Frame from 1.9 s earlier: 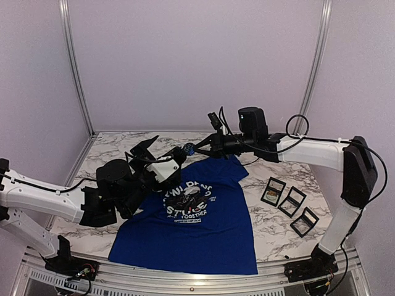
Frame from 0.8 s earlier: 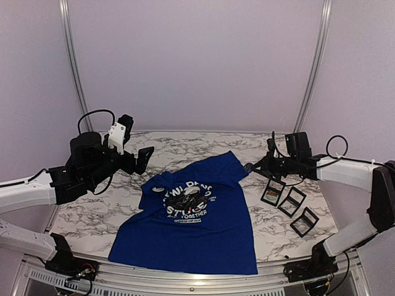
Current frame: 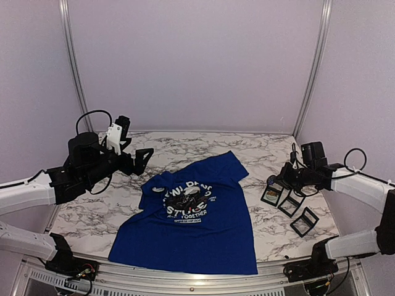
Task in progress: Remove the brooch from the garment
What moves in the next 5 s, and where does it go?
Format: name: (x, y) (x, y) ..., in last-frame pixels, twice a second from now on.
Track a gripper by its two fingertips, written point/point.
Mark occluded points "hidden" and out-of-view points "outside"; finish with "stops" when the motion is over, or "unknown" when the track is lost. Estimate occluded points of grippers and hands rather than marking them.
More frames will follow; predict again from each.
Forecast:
round blue brooch: (272, 180) (280, 192) (285, 198) (290, 201) (289, 202) (288, 205) stops
robot's left gripper: (130, 140)/(152, 150) (133, 142)/(155, 152) (136, 144)/(156, 154) (137, 145)/(157, 155) (139, 146)/(158, 157) (138, 146)/(158, 156) (139, 147)/(158, 156) (139, 147)/(158, 155) (138, 151)/(157, 153) (123, 176)/(140, 169) (120, 190)/(135, 179)
robot's right gripper: (274, 179)/(274, 179) (282, 191)/(282, 191) (290, 199)/(290, 199) (290, 200)/(290, 200) (290, 201)/(291, 203) (290, 200)/(294, 205) (288, 194)/(294, 201) (277, 187)/(286, 195) (239, 170)/(252, 174) (184, 166)/(198, 161) (152, 178)/(164, 169)

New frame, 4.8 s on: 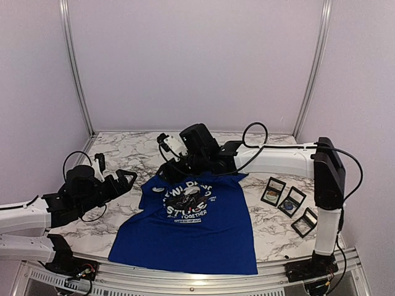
round brooch with white back: (159, 189) (157, 184) (155, 179) (155, 177) (157, 177) (153, 181) (150, 184) (151, 183) (151, 184) (150, 185) (149, 186)
robot's left gripper: (120, 184)/(136, 174) (122, 196)/(135, 184) (125, 198)/(136, 184) (124, 193)/(134, 178) (132, 190)/(140, 175) (142, 190)/(147, 180) (144, 187)/(147, 180) (144, 184)/(147, 176) (148, 185)/(151, 179) (146, 185)/(150, 178) (144, 188)/(148, 181)
robot's right gripper: (157, 175)/(170, 166) (156, 185)/(164, 179) (156, 182)/(156, 182) (165, 154)/(165, 154) (161, 172)/(161, 172) (153, 178)/(153, 178) (150, 180)/(150, 180) (153, 178)/(153, 178) (151, 179)/(151, 179) stops

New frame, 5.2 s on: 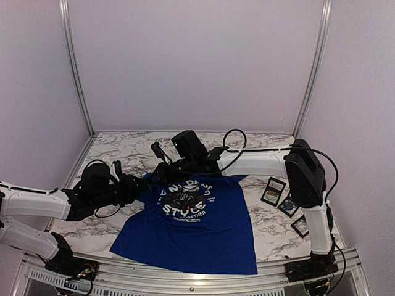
round brooch with white back: (149, 187) (148, 190) (149, 191) (147, 187) (148, 186) (155, 182) (164, 174) (166, 168) stops
robot's left gripper: (144, 187)/(147, 182) (145, 187)/(146, 185) (146, 189)/(146, 188) (144, 186)/(145, 185) (144, 184)/(145, 184) (152, 181)/(153, 181) (162, 171)/(162, 171) (163, 166)/(163, 165) stops
robot's right gripper: (149, 182)/(149, 182) (148, 184)/(148, 184) (148, 185)/(150, 185) (152, 184)/(152, 184) (154, 181)/(154, 181) (159, 176)/(162, 176) (172, 166)/(181, 168) (171, 166)/(179, 169) (168, 166)/(173, 170) (167, 164)/(171, 168) (168, 164)/(170, 167)

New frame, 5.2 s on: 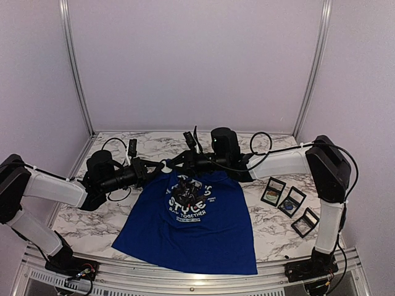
round brooch with white back: (166, 166) (165, 166) (165, 168) (164, 168) (163, 170) (162, 171) (162, 171) (162, 173) (162, 177) stops
robot's left gripper: (163, 166)/(163, 166) (162, 166)/(163, 166) (162, 168)/(162, 168) (161, 168)/(161, 167) (160, 168)/(160, 168) (159, 171)/(160, 171) (158, 170)/(159, 170) (159, 172)/(159, 171) (159, 176)/(159, 176) (159, 179)/(159, 178) (158, 179)/(158, 179)
robot's right gripper: (168, 165)/(170, 166) (167, 166)/(168, 167) (166, 168)/(168, 170) (166, 169)/(168, 170) (167, 169)/(173, 171) (170, 171)/(176, 169) (169, 179)/(173, 177) (169, 175)/(169, 175) (168, 176)/(168, 176) (166, 176)/(166, 176) (165, 175)/(165, 175)

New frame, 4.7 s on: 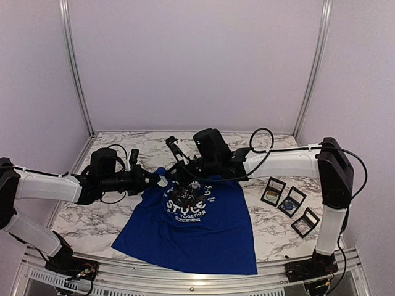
round brooch with white back: (162, 181) (160, 178) (160, 173) (162, 167) (165, 156) (168, 150) (170, 150) (171, 150) (172, 150) (172, 149) (171, 147)
robot's left gripper: (159, 179)/(159, 179) (156, 176)/(157, 176) (156, 172)/(156, 172) (159, 165)/(159, 165) (161, 153)/(161, 153) (164, 149)/(165, 148) (168, 149)/(168, 149) (169, 149)/(169, 149) (169, 149)/(169, 149) (169, 149)/(169, 149) (168, 146)/(168, 146)
robot's right gripper: (166, 176)/(166, 176) (168, 175)/(168, 175) (169, 174)/(173, 173) (174, 161)/(183, 158) (172, 155)/(177, 152) (171, 153)/(173, 153) (171, 151)/(172, 151) (172, 151)/(172, 151) (172, 151)/(172, 151) (172, 150)/(172, 150) (171, 147)/(171, 147)

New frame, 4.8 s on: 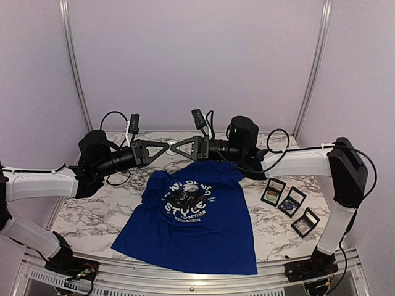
round brooch with white back: (172, 147) (170, 147) (169, 147) (169, 147) (169, 147) (168, 149) (169, 149) (171, 144) (173, 133) (178, 117) (185, 117)
robot's left gripper: (168, 147)/(168, 147) (167, 147)/(167, 147) (166, 146)/(166, 146) (165, 147)/(165, 147) (166, 147)/(166, 147) (165, 149)/(165, 149) (165, 148)/(165, 147) (166, 148)/(166, 148) (169, 132)/(169, 132) (174, 115)/(174, 115) (181, 119)/(181, 119)
robot's right gripper: (172, 148)/(172, 148) (170, 148)/(170, 148) (169, 147)/(169, 147) (169, 147)/(169, 147) (170, 147)/(170, 147) (170, 148)/(170, 148) (171, 144)/(172, 145) (175, 139)/(180, 142) (186, 134)/(192, 138) (203, 128)/(208, 133) (208, 121)/(212, 128)

